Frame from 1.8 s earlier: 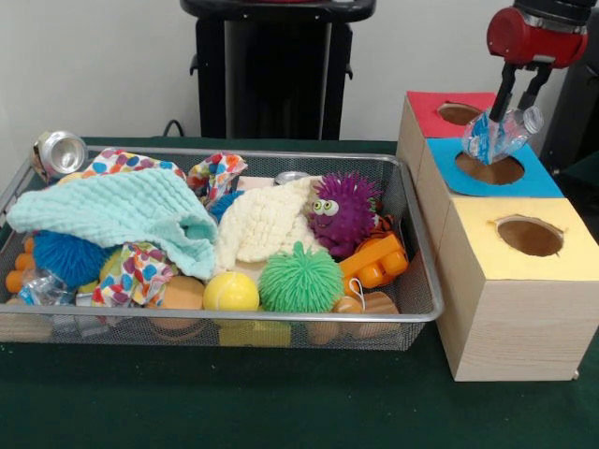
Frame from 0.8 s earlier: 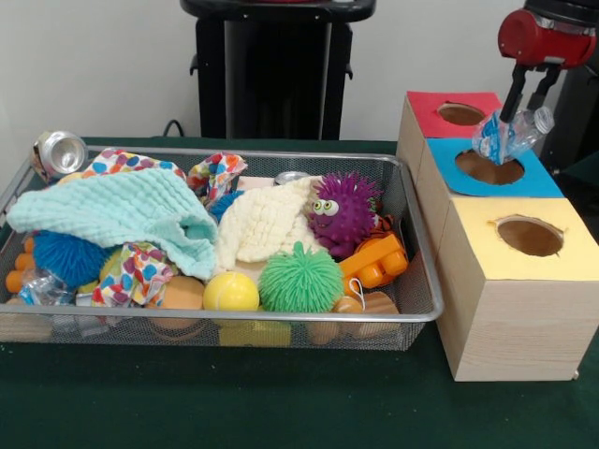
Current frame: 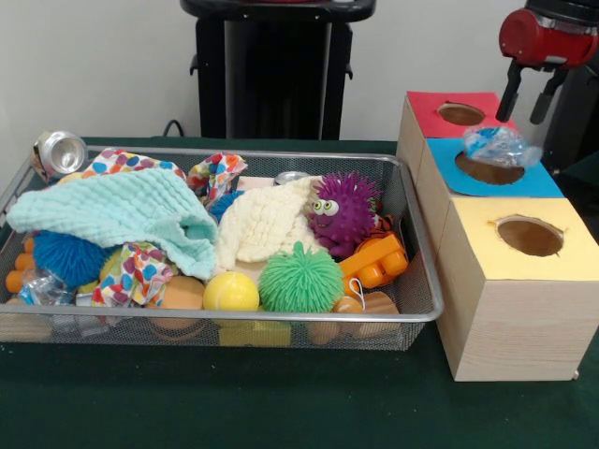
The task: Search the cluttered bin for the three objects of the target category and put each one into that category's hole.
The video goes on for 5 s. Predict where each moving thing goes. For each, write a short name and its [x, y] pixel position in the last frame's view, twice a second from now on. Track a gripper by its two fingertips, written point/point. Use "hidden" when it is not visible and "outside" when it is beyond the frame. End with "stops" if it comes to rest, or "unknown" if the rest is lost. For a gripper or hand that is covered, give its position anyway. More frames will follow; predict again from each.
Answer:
crushed clear plastic bottle: [500, 148] [489, 155] [489, 155] [489, 155] [489, 155] [489, 155] [489, 155] [489, 155] [488, 160] stops
gripper: [527, 121]/[505, 120] [531, 121]/[507, 120] [531, 121]/[507, 120] [523, 125]/[496, 124] [504, 131]/[475, 129] [483, 129]/[483, 129] [484, 129]/[484, 129] [483, 130]/[483, 130] [474, 155]/[474, 155] [474, 162]/[474, 162] [474, 165]/[474, 165]

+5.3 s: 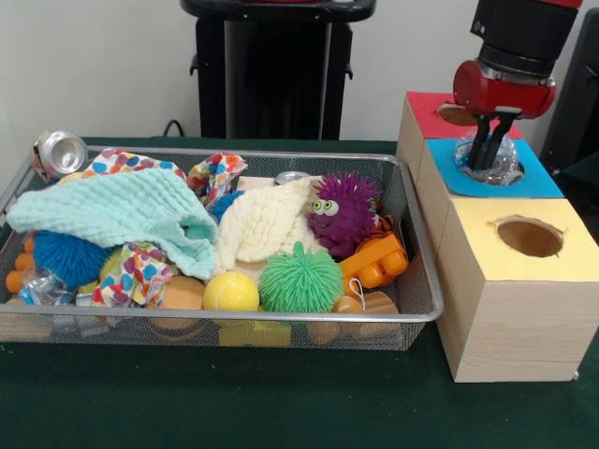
gripper: [475, 168]/[475, 168] [467, 223]/[467, 223] [465, 232]/[465, 232] [465, 232]/[465, 232] [461, 215]/[461, 215] [474, 174]/[474, 174] [489, 154]/[489, 154] [488, 133]/[488, 133] [489, 135]/[489, 135] [473, 148]/[473, 148] [454, 152]/[454, 152]

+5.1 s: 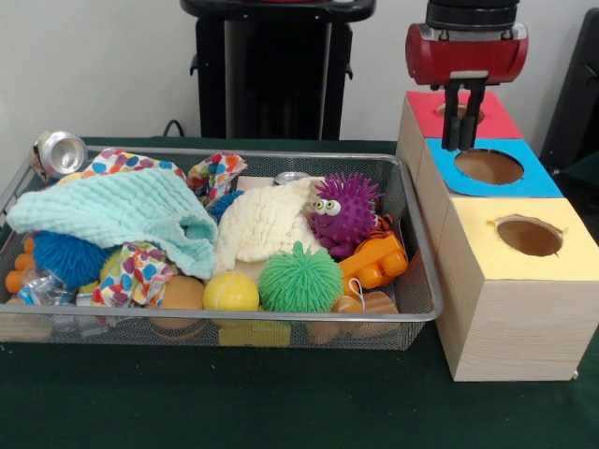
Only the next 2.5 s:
gripper: [453, 149]/[453, 149] [447, 140]/[447, 140] [440, 144]/[440, 144] [430, 151]/[430, 151] [421, 147]/[421, 147] [407, 126]/[407, 126]

